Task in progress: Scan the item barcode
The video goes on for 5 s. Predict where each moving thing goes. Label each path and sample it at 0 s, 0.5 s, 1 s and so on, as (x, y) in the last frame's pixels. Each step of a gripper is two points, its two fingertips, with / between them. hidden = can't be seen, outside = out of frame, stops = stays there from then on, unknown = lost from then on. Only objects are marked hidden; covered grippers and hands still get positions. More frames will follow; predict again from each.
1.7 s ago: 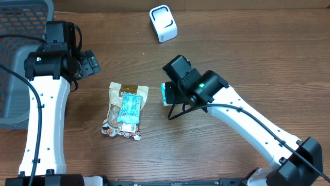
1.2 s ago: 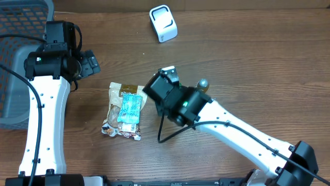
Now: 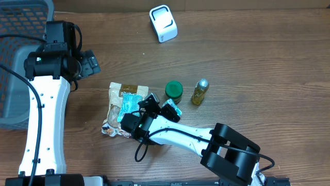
small teal tissue pack: (172, 108) (172, 108) (172, 108) (174, 107) (172, 109) (173, 111) (173, 113) (175, 112) (166, 117) stops
robot's right gripper: (174, 110)/(174, 110) (174, 110)/(174, 110) (174, 110)/(174, 110) (177, 109)/(177, 109) (173, 111)/(174, 110) (168, 113)/(172, 111) (177, 109)/(181, 107) (177, 107)/(182, 105) (163, 113)/(169, 111) (164, 110)/(172, 107) (167, 117)/(174, 114)

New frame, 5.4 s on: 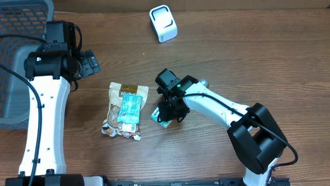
robot's right gripper: (164, 119)/(171, 117) (166, 114)/(174, 111) (167, 99)/(175, 96) (167, 109)/(175, 105) (162, 113)/(170, 110) (161, 116)/(169, 113) (159, 119)/(167, 116) (158, 118)/(170, 114) (157, 119)/(170, 117) (157, 117)/(170, 116) (157, 108)/(172, 105)

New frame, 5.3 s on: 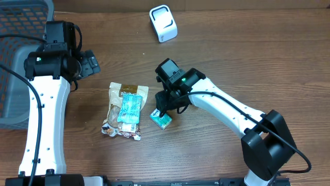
robot's right gripper: (159, 108)/(172, 104) (160, 116)/(170, 110) (164, 122)/(174, 116) (157, 126)/(168, 121) (159, 118)/(171, 111) (159, 125)/(169, 118) (155, 133)/(167, 125) (160, 128)/(174, 118) (153, 130)/(169, 118) (149, 123)/(164, 111) (146, 93)/(165, 86)

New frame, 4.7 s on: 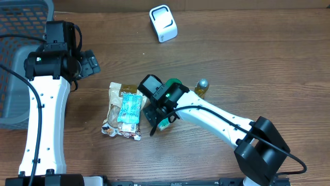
yellow bottle with silver cap: (200, 92) (200, 92) (200, 92) (200, 92) (200, 92) (200, 92) (200, 92) (200, 92) (200, 87) (201, 81) (201, 75)
robot's right gripper: (151, 117)/(165, 108) (159, 72)/(187, 71) (194, 68)/(219, 79) (193, 72)/(218, 84) (192, 72)/(216, 84) (195, 80)/(212, 89) (196, 83)/(210, 93) (194, 84)/(207, 93) (194, 83)/(207, 92) (198, 84)/(206, 90) (203, 72)/(212, 77)

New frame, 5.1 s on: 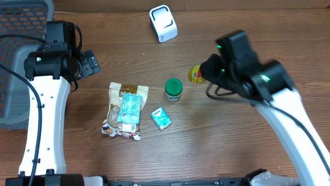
yellow bottle with silver cap: (201, 73) (187, 85) (176, 98) (173, 108) (171, 108) (184, 96) (201, 69) hidden hidden hidden hidden
robot's right gripper: (204, 69)/(213, 73) (181, 84)/(189, 83) (182, 92)/(189, 91) (179, 103)/(185, 99) (177, 104)/(181, 99) (191, 93)/(198, 89) (204, 61)/(213, 57) (200, 37)/(209, 32) (186, 33)/(192, 26) (173, 14)/(179, 7) (165, 10)/(170, 5)

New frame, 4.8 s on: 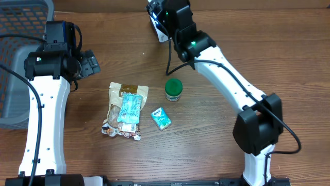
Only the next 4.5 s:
yellow bottle with silver cap: hidden hidden (168, 7) hidden hidden (230, 61) (244, 77) (246, 81) stops
robot's right gripper: (165, 10)/(171, 3) (163, 11)/(169, 5) (163, 13)/(168, 8) (164, 12)/(169, 8) (192, 17)/(200, 14) (233, 56)/(241, 56) (246, 71)/(253, 71) (243, 72)/(257, 74) (239, 59)/(260, 62) (224, 48)/(241, 49)

